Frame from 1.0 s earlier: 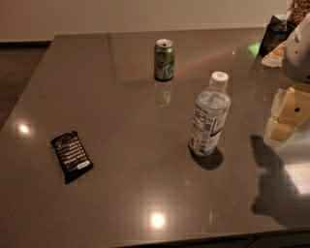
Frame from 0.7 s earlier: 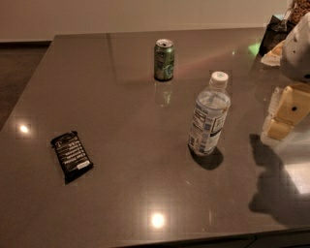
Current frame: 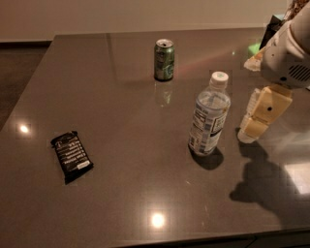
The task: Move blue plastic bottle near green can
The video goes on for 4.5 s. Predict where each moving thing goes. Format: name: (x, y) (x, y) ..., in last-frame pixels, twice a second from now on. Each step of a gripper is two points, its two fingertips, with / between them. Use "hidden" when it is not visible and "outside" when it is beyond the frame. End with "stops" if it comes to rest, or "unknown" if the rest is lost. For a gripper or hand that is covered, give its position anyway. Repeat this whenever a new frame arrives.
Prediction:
clear plastic bottle with blue label: (209, 118) (209, 117) (209, 117) (207, 112) (203, 96) (199, 81) (191, 69) (181, 59) (176, 56) (174, 61)
robot gripper: (244, 139)/(245, 66) (230, 134)/(233, 76) (215, 130)/(221, 86) (204, 121)/(211, 89) (200, 105)/(206, 77) (195, 88)/(200, 66) (186, 75)/(191, 56) (176, 63)/(180, 47) (171, 60)/(175, 45) (169, 64)/(173, 49)

